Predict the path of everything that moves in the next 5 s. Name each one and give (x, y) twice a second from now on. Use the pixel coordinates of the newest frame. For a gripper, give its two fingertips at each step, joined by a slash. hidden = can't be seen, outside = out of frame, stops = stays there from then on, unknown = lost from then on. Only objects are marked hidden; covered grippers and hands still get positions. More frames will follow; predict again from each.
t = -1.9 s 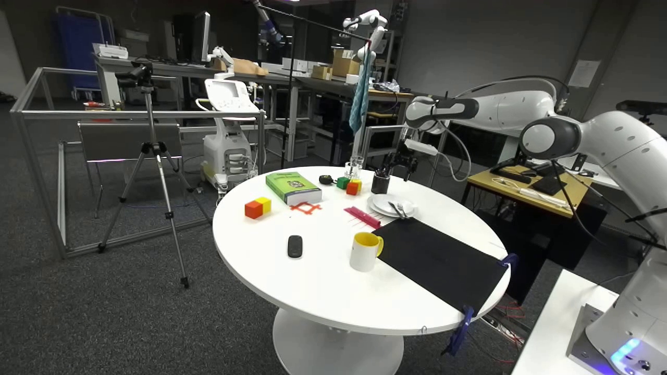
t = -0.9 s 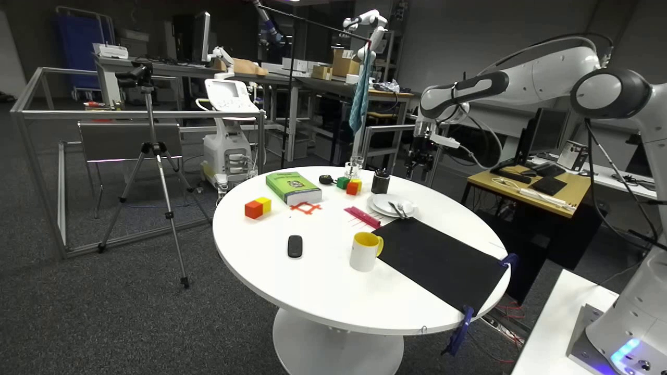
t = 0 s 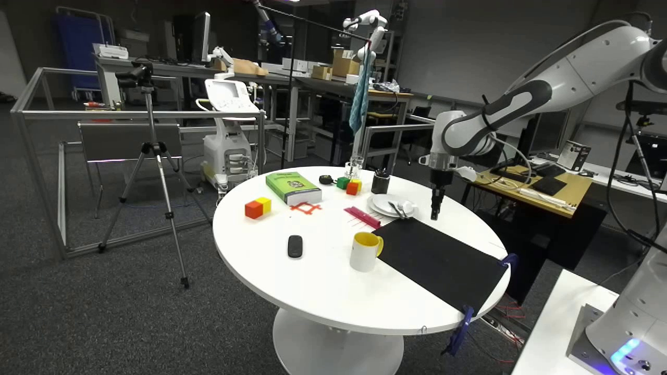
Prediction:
gripper: (436, 213)/(434, 220) (439, 220)/(446, 230) (433, 219)/(446, 230) (432, 217)/(447, 228) (432, 218)/(447, 229) (430, 220)/(445, 231) (424, 220)/(436, 229) (419, 223)/(430, 232) (412, 228)/(425, 239) (404, 231)/(418, 243) (400, 233)/(413, 245)

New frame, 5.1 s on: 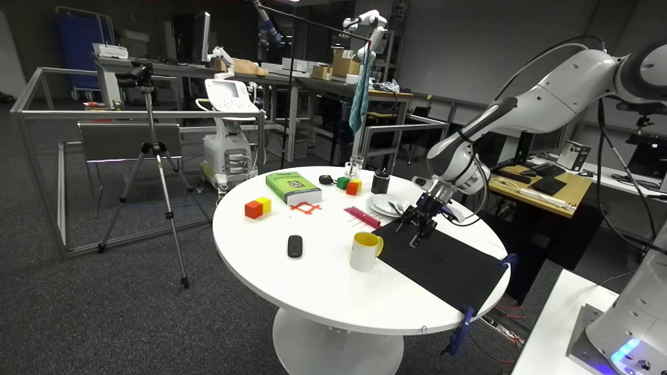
white mug with yellow handle: (365, 251) (365, 251) (365, 251) (365, 251) (365, 251) (365, 251) (363, 247) (369, 242) (385, 232) (400, 223) (414, 213)
gripper: (399, 234)/(412, 246) (396, 236)/(409, 250) (390, 234)/(404, 249) (381, 231)/(394, 246) (375, 235)/(388, 250) (372, 239)/(379, 247) (373, 239)/(376, 242) (378, 232)/(381, 235) (389, 219)/(391, 222) (413, 217)/(414, 220) (427, 207)/(428, 209)

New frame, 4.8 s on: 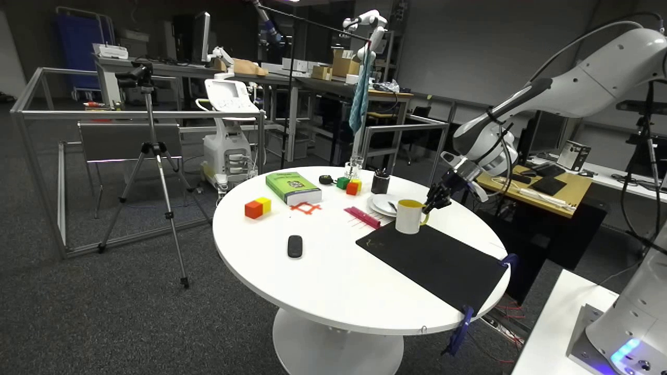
white mug with yellow handle: (410, 217) (419, 212) (425, 210) (427, 206) (427, 209) (425, 220) (422, 229) (426, 236) (430, 244) stops
gripper: (422, 210)/(424, 213) (435, 208)/(435, 210) (441, 210)/(440, 212) (443, 203)/(441, 205) (443, 208)/(442, 209) (441, 219)/(439, 221) (439, 227)/(437, 229) (439, 235)/(438, 237) (446, 239)/(445, 242) stops

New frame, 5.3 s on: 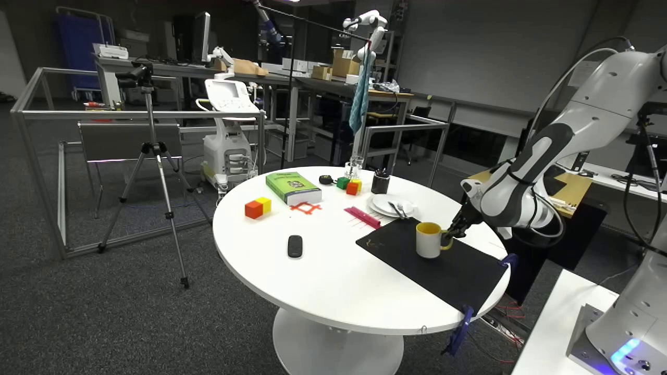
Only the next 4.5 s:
gripper: (445, 234)/(445, 238) (445, 237)/(445, 240) (446, 238)/(446, 244) (449, 238)/(449, 252) (448, 235)/(448, 253) (447, 231)/(449, 249) (448, 216)/(453, 232) (455, 194)/(457, 207) (463, 168)/(463, 177) (472, 176)/(468, 182)

